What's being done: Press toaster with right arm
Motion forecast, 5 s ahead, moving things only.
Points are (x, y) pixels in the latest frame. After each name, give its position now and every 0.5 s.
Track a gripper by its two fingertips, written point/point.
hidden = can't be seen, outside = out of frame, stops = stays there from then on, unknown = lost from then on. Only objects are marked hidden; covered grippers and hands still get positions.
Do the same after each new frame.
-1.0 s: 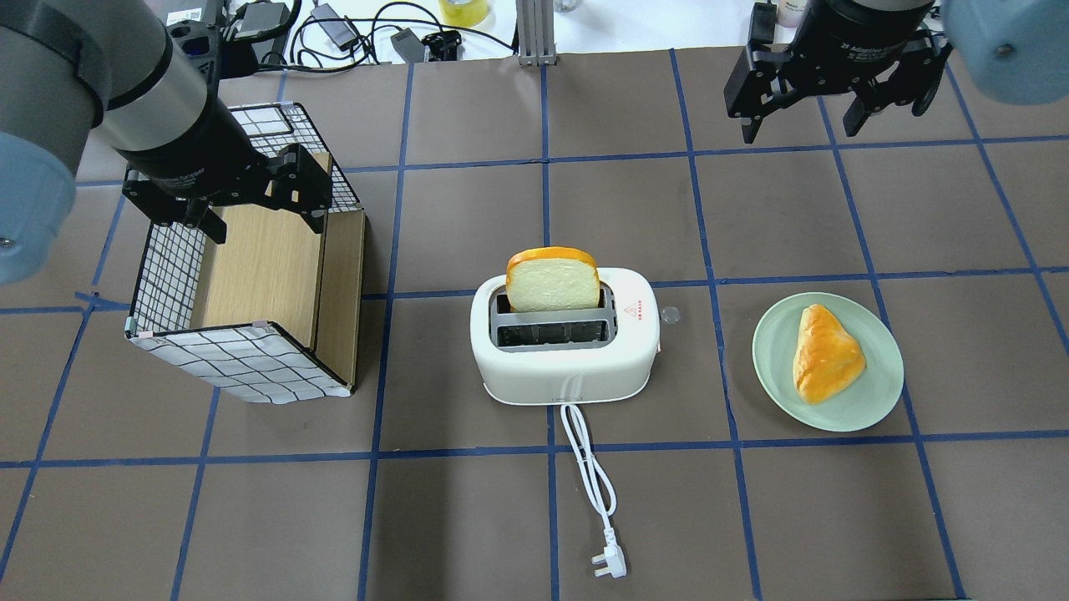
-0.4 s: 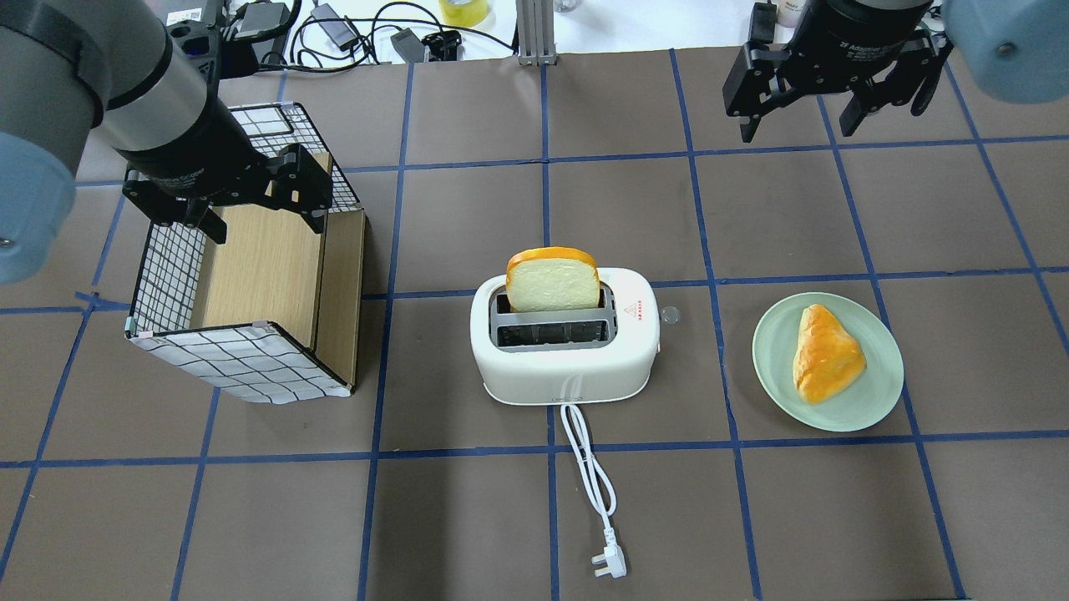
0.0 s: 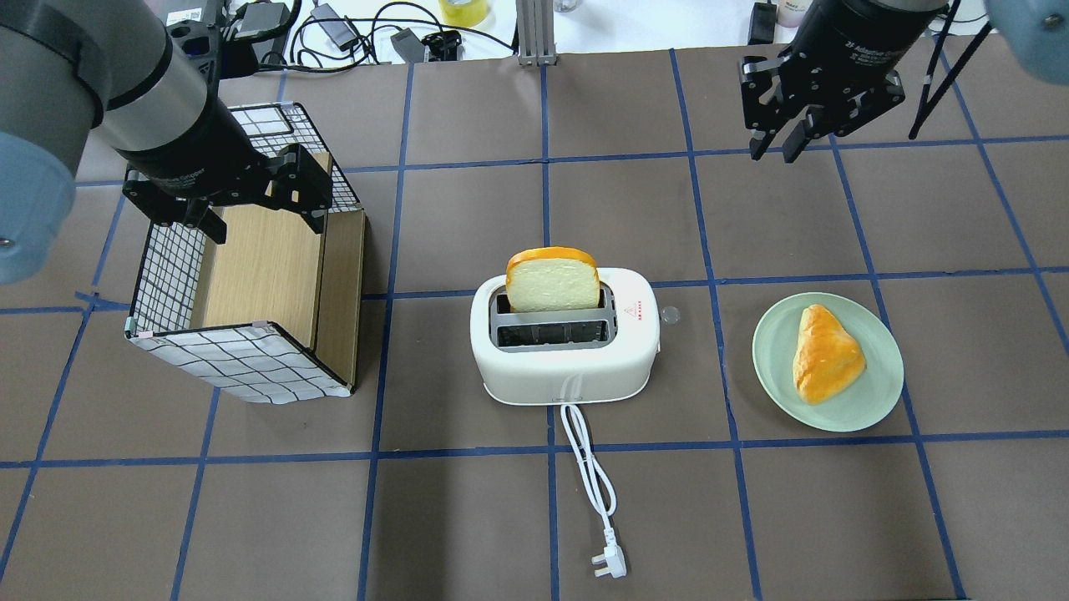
slice of bread: (553, 284) (553, 284) (553, 284) (553, 284) (553, 284) (553, 287) (553, 300) (555, 305) (555, 305) (553, 285) (553, 280)
grey toaster lever: (670, 314) (670, 314) (670, 314) (670, 314) (670, 314) (668, 317) (664, 328) (661, 334) (661, 334) (668, 320) (670, 317)
robot's right gripper: (749, 155)/(787, 158) (720, 203)/(720, 203) (696, 271)/(696, 271) (678, 296)/(678, 296) (674, 304)/(674, 304) (671, 304)/(671, 304) (667, 317)/(667, 317) (666, 323)/(667, 323) (667, 322)/(667, 323) (690, 281)/(690, 281) (770, 214)/(770, 214)

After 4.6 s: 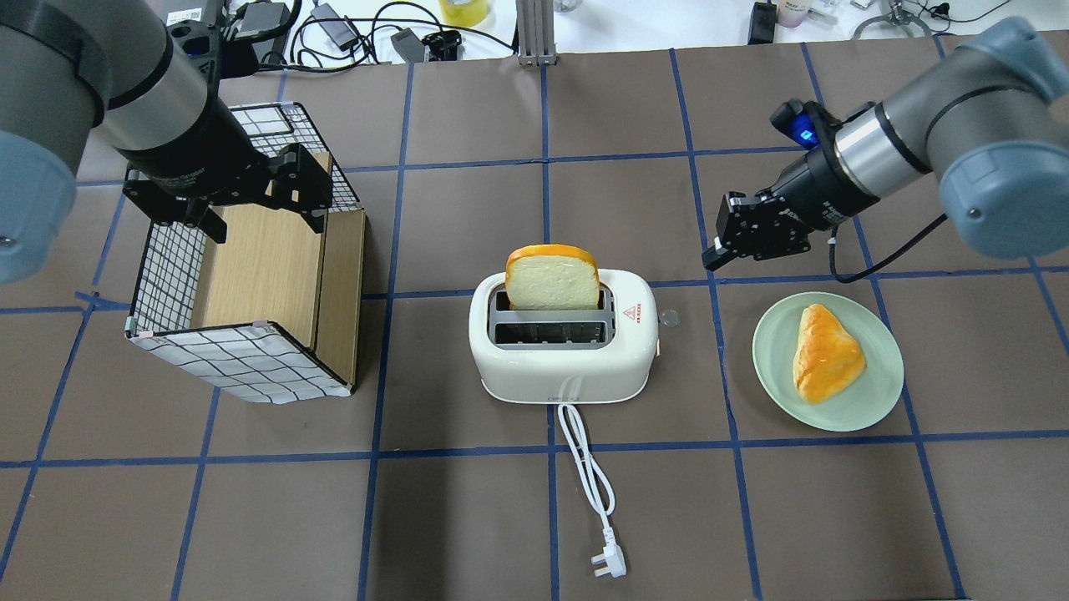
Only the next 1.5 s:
robot's right gripper: (705, 266)/(705, 266) (787, 202)/(787, 202) (782, 176)/(784, 176) (730, 147)/(794, 144)

